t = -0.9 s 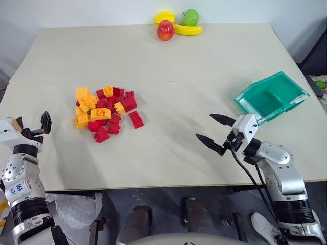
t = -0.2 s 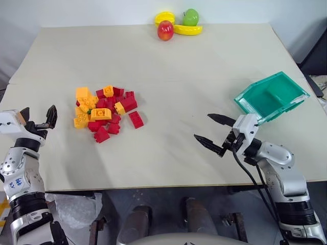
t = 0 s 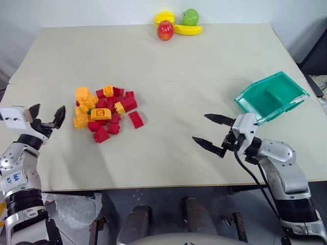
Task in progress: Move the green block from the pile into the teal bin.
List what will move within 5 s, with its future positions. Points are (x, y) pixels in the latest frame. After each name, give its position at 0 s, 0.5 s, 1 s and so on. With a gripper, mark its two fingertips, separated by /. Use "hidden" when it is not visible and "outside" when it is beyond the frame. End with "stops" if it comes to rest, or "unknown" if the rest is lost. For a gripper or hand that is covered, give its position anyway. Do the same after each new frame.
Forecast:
green block: (90, 110) (90, 110) hidden hidden (93, 107) (94, 107) (93, 106) (87, 96) (92, 103) (97, 102) (99, 95)
yellow cube block: (83, 94) (85, 93) (149, 113) (151, 112) stops
long yellow block: (101, 114) (102, 114) (111, 126) stops
long yellow block: (88, 102) (90, 102) (115, 112) (118, 114) (121, 115) stops
small yellow block: (120, 108) (121, 108) (135, 105) stops
large red block: (129, 104) (130, 104) (144, 100) stops
small red block: (113, 129) (115, 128) (128, 121) (129, 124) (130, 127) stops
left gripper: (40, 104)/(64, 105) (72, 91)/(77, 92) (112, 104)/(116, 104) (77, 109)/(89, 111) (45, 113)/(66, 117) (72, 106)/(93, 107) (93, 101)/(105, 106) (93, 94)/(104, 97) (98, 102)/(107, 105) (102, 100)/(112, 104) (104, 92)/(113, 96)
right gripper: (204, 115)/(192, 137) (197, 110)/(187, 133) (198, 111)/(187, 134) (195, 110)/(185, 133) (191, 108)/(183, 132) (189, 105)/(182, 130) (189, 109)/(182, 133) (194, 108)/(186, 131) (197, 108)/(188, 131) (198, 108)/(189, 131) (200, 108)/(191, 131)

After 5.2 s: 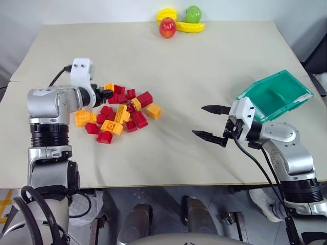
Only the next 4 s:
green block: (100, 92) (165, 102) (206, 138) (209, 139) (209, 139) (236, 122) (262, 105) hidden (258, 97)
left gripper: (105, 88)/(113, 93) (166, 85)/(176, 99) (196, 105)/(202, 126) (167, 99)/(168, 123) (147, 111)/(146, 136) (155, 101)/(157, 126) (163, 90)/(168, 115) (149, 88)/(157, 111) (121, 93)/(131, 115)
right gripper: (201, 108)/(192, 131) (224, 107)/(211, 129) (245, 117)/(229, 139) (246, 134)/(234, 157) (208, 131)/(195, 146) (234, 114)/(224, 125) (260, 98)/(254, 103) (256, 94)/(249, 104) (229, 106)/(219, 127)

